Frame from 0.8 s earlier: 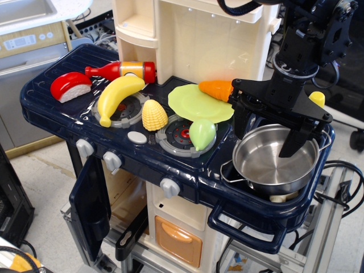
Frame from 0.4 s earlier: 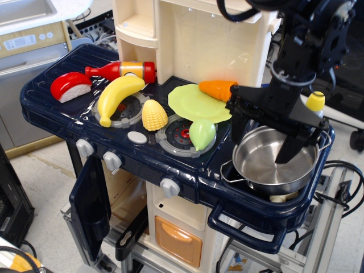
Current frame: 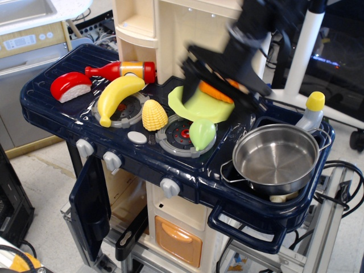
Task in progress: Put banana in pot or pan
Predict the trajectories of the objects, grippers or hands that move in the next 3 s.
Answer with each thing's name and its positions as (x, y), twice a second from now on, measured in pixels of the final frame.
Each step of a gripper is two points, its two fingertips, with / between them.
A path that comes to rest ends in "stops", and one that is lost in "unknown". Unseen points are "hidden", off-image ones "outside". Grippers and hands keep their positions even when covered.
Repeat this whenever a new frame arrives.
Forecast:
yellow toy banana: (117, 97) (117, 97) (117, 97) (117, 97) (117, 97) (114, 86) (111, 76)
black robot gripper: (184, 103)/(233, 122) (138, 64)/(175, 87) (108, 51)/(138, 73) (103, 76)/(132, 94) (98, 101)/(126, 114) (96, 92)/(122, 104) (94, 83)/(118, 94)

